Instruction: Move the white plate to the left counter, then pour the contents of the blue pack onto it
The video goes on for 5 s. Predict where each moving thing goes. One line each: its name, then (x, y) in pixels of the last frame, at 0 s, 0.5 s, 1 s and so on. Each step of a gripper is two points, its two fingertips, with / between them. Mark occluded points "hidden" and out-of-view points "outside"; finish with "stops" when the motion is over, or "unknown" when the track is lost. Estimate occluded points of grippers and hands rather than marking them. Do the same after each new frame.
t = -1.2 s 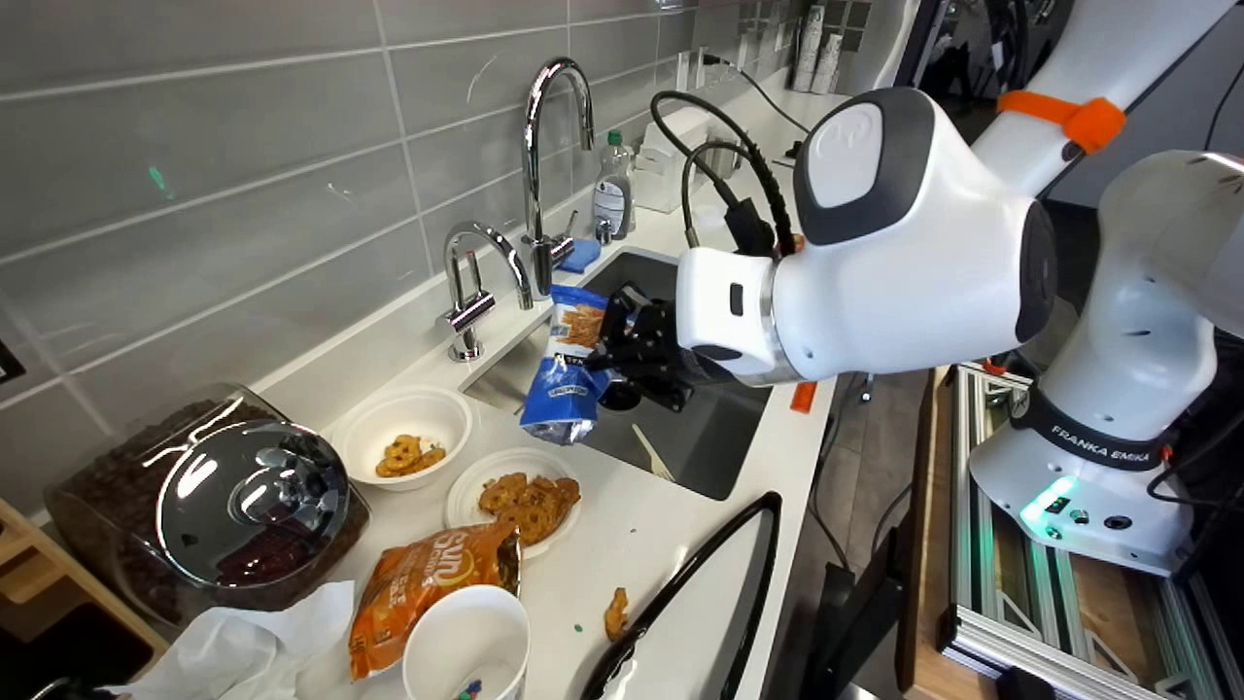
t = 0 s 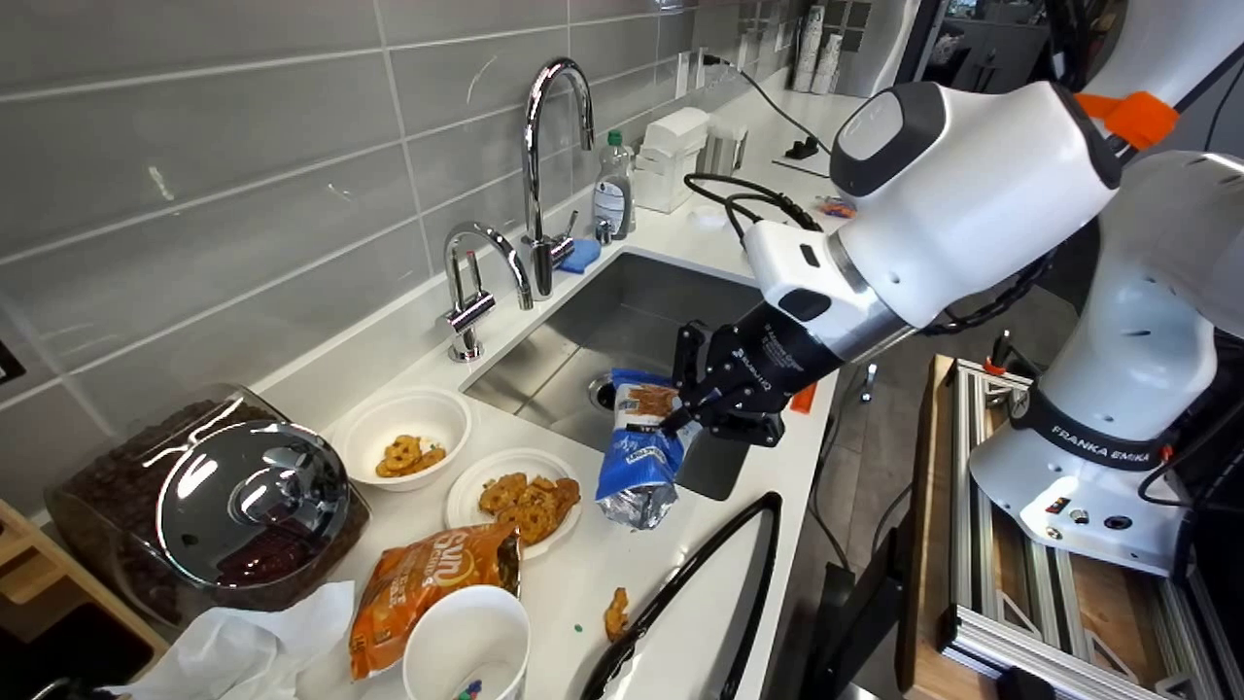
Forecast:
blue snack pack: (643, 449) (646, 475) (628, 486) (615, 505) (613, 519) stops
gripper: (665, 427)/(665, 428) (673, 454)/(674, 455) (649, 458)/(649, 459) (635, 483)/(635, 483) (628, 496)/(637, 506) (605, 465)/(647, 515) (596, 417)/(647, 491) (627, 380)/(662, 456) (658, 329)/(677, 405) (655, 315)/(673, 391) (686, 246)/(691, 321)

